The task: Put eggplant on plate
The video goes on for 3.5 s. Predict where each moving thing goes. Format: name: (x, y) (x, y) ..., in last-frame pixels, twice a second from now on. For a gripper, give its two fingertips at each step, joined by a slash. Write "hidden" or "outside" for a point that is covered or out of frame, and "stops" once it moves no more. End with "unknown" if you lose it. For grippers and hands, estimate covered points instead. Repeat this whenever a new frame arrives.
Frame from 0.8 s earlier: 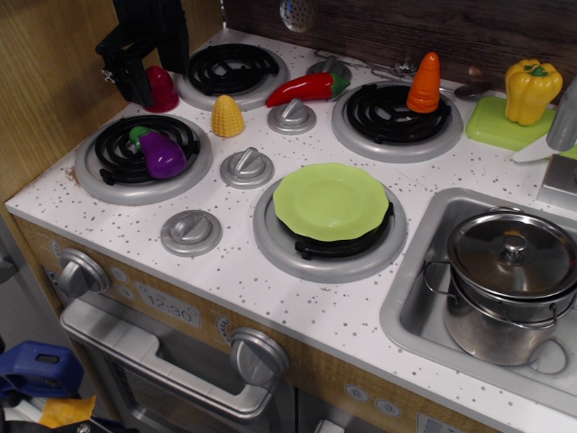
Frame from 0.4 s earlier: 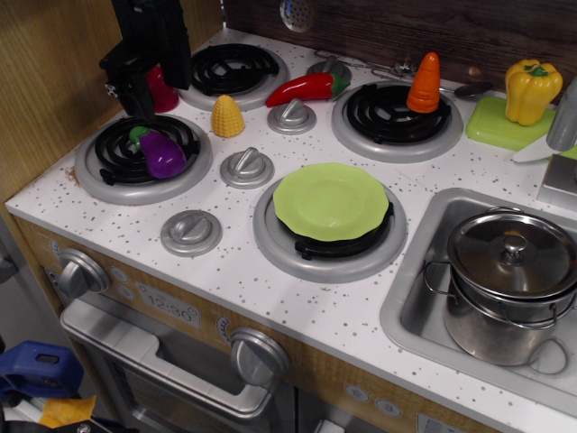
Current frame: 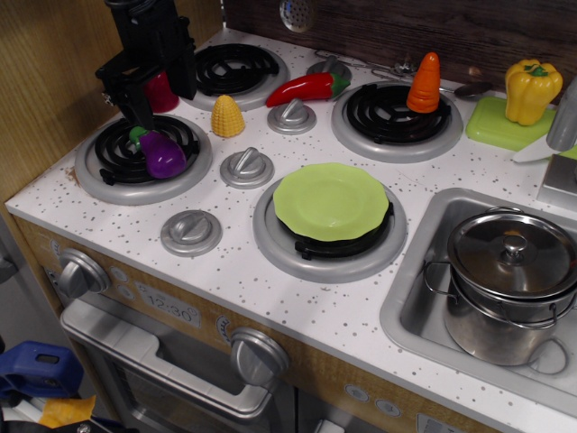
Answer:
purple toy eggplant: (160, 152) (160, 152) (157, 155) (158, 153) (180, 158) (232, 174) (284, 189) (326, 202)
black robot gripper: (145, 129)/(188, 98) (141, 154)/(185, 122) (140, 177)/(185, 149) (145, 177)/(187, 151) (172, 183)/(207, 156) (229, 195)/(256, 167) (286, 207)/(305, 179) (332, 216)/(344, 188)

